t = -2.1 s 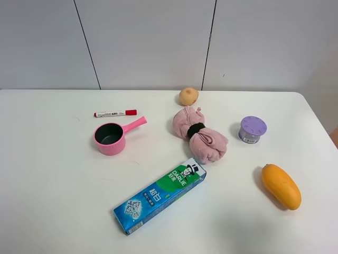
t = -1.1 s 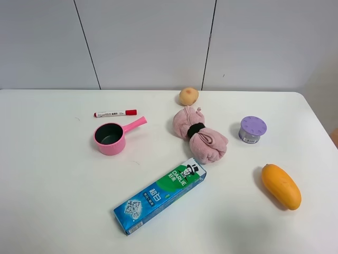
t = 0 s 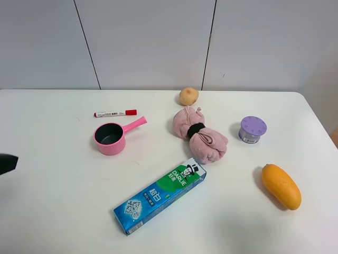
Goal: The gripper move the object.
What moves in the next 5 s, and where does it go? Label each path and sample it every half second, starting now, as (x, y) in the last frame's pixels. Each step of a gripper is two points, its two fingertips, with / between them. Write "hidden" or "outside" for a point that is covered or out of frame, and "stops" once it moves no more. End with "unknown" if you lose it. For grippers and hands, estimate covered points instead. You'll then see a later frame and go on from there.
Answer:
blue and green toothpaste box: (160, 196) (160, 196) (160, 196) (160, 196) (160, 196) (160, 196) (160, 196) (159, 195) (158, 195) (161, 180) (148, 137)
black robot gripper: (18, 158)/(16, 166) (68, 142)/(66, 149) (119, 127)/(116, 131) (160, 153)/(159, 157) (172, 170)/(179, 179) (154, 175)/(178, 197) (150, 181)/(176, 201) (150, 185)/(173, 202) (151, 189)/(171, 203) (155, 176)/(174, 189) (140, 134)/(162, 145)

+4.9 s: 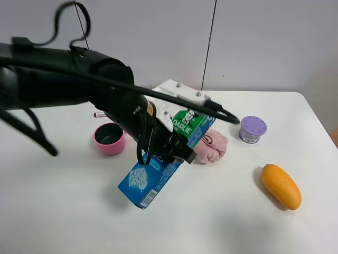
blue and green toothpaste box: (168, 151) (87, 93) (67, 103) (48, 114) (54, 124) (61, 134) stops
black robot gripper: (160, 148)/(181, 161) (79, 90)/(103, 97) (58, 102)/(82, 106) (39, 113)/(62, 116) (43, 121)/(69, 123) (48, 130)/(75, 130) outside outside outside outside outside

